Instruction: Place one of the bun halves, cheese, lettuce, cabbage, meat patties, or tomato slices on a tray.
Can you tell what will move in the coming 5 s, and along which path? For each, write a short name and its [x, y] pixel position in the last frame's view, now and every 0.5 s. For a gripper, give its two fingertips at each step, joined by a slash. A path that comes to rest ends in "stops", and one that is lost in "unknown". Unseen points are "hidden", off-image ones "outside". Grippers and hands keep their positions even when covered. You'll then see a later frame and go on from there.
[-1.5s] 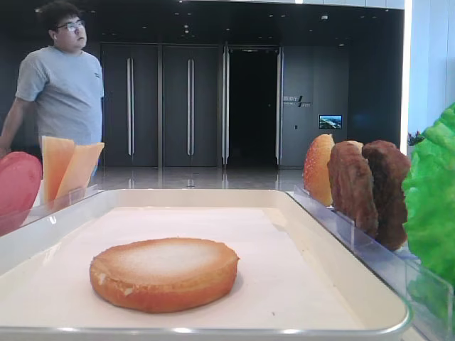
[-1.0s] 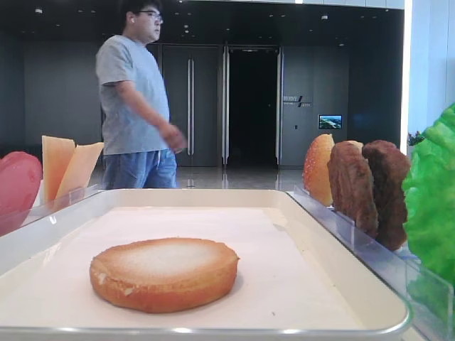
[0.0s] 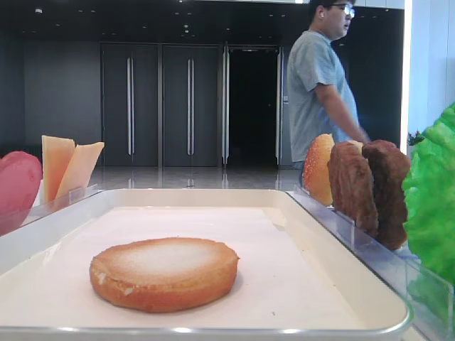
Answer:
green lettuce leaf: [454, 205] [454, 205] [454, 205] [454, 205] [454, 205] [454, 205] [454, 205] [454, 205] [454, 202] [454, 198] [454, 140]

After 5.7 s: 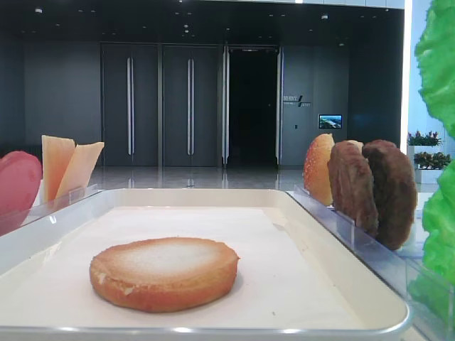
green lettuce leaf: [454, 60] [398, 63] [281, 77] [115, 56] [2, 19] [7, 31] [39, 89] [71, 149] [104, 208] [125, 213] [134, 222]
robot's right gripper: outside outside outside outside outside outside [110, 11]/[115, 20] [107, 97]/[112, 104] [126, 137]/[131, 143] [157, 139]/[161, 144] [168, 153]/[172, 158]

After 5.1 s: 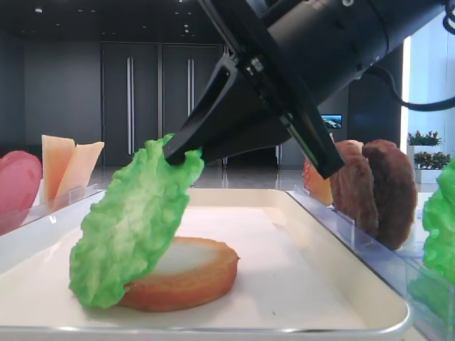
green lettuce leaf: [135, 224] [145, 229] [150, 232] [155, 239] [160, 250] [160, 254] stops
brown meat patty: [353, 193] [353, 193] [353, 193] [353, 193] [354, 193] [351, 194] [344, 197] stops
robot's right gripper: [169, 154]/[174, 159] [187, 171]/[191, 175] [195, 180]/[199, 184] [188, 176]/[207, 190] [182, 171]/[227, 202] [197, 145]/[239, 171] [206, 8]/[245, 48] outside/[268, 7] outside outside outside

